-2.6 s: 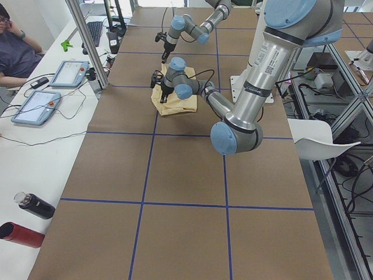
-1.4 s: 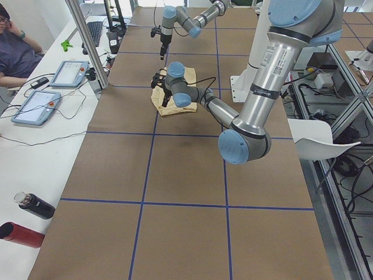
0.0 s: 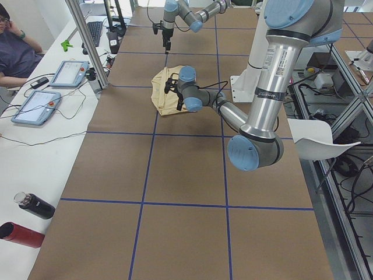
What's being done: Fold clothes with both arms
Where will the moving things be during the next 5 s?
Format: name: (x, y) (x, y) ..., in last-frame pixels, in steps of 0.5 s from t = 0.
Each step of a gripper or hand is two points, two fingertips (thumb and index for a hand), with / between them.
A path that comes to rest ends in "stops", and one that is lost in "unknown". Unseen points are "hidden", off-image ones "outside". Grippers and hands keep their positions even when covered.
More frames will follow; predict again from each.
pale yellow shirt: (174, 91) (174, 91) (174, 91) (173, 92) (172, 93) (172, 93) (168, 96) (162, 99) (157, 101) (155, 102) (154, 103)
robot's left gripper: (179, 109)/(183, 96) (189, 112)/(192, 100) (193, 112)/(195, 104) (194, 113)/(195, 105) (194, 109)/(195, 109) (187, 112)/(187, 112) (165, 118)/(165, 117) (138, 117)/(139, 117) (123, 116)/(124, 115) (119, 119)/(126, 112) (122, 119)/(131, 110)
robot's right gripper: (166, 55)/(164, 48) (168, 49)/(165, 42) (169, 49)/(165, 42) (169, 49)/(165, 42) (169, 49)/(165, 42) (169, 49)/(165, 42) (169, 49)/(165, 42) (169, 49)/(165, 42) (169, 49)/(165, 42) (167, 58)/(166, 51) (162, 75)/(164, 69)

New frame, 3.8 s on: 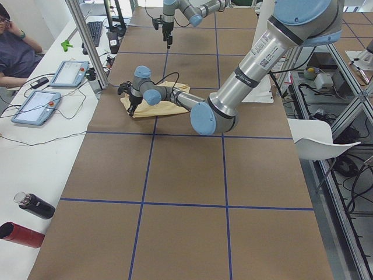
pale yellow shirt: (157, 100) (156, 102) (155, 103) (154, 103) (154, 103) (154, 103) (154, 103) (154, 103) (160, 98) (167, 92) (171, 89)
person's hand: (7, 25)/(6, 20) (6, 25)/(5, 20) (6, 26)/(4, 21) (4, 27)/(2, 22) (2, 29)/(1, 24) (2, 29)/(0, 24) (2, 30)/(0, 25) (1, 32)/(0, 27) stops
robot's left gripper: (127, 115)/(127, 115) (118, 118)/(123, 113) (121, 119)/(130, 110) stops
robot's right gripper: (169, 49)/(165, 42) (168, 52)/(166, 45) (163, 70)/(164, 64) (161, 80)/(163, 73) (162, 84)/(164, 79) (164, 86)/(165, 82) (165, 87)/(166, 84) (166, 86)/(166, 86) (171, 81)/(171, 81) (182, 73)/(182, 73) (185, 74)/(185, 71)

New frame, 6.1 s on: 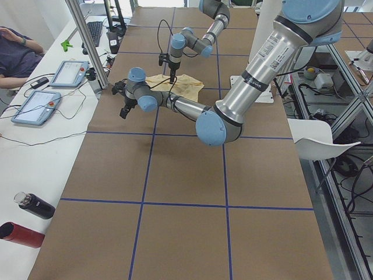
robot's right gripper: (171, 84)/(172, 75) (172, 84)/(173, 74) (172, 83)/(172, 74) (172, 84)/(172, 74) (172, 84)/(172, 74) (174, 79)/(173, 69) (177, 73)/(175, 63) (177, 76)/(177, 66) (185, 85)/(185, 75) (188, 86)/(188, 75) (190, 83)/(189, 73)

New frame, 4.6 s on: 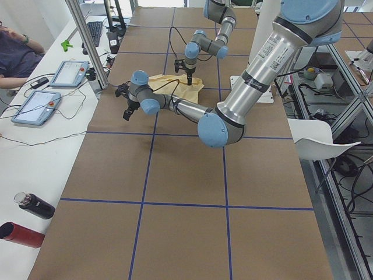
robot's right gripper: (189, 85)/(189, 74) (190, 82)/(189, 71) (193, 75)/(192, 64) (188, 75)/(187, 65) (182, 81)/(181, 71) (181, 81)/(180, 71) (179, 74)/(177, 64) (174, 72)/(173, 62) (168, 80)/(168, 70) (170, 82)/(170, 72) (169, 77)/(168, 66)

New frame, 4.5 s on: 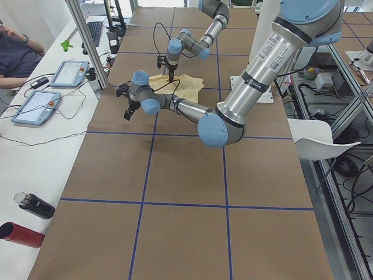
robot's left gripper: (128, 119)/(136, 110) (129, 120)/(137, 110) (129, 119)/(137, 110) (137, 109)/(143, 98) (167, 100)/(171, 88) (187, 104)/(188, 92) (192, 104)/(193, 97) (195, 103)/(195, 98) (197, 103)/(197, 97) stops
robot's right gripper: (170, 82)/(170, 72) (169, 77)/(168, 66) (166, 71)/(165, 60) (167, 60)/(166, 50) (173, 54)/(174, 47) (179, 54)/(180, 49) stops

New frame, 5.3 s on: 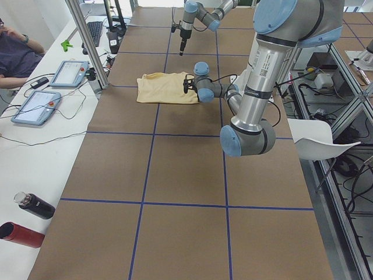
robot's right gripper: (181, 56)/(182, 51) (181, 56)/(183, 51) (184, 62)/(186, 57) (187, 72)/(191, 67) (186, 78)/(189, 72) stops

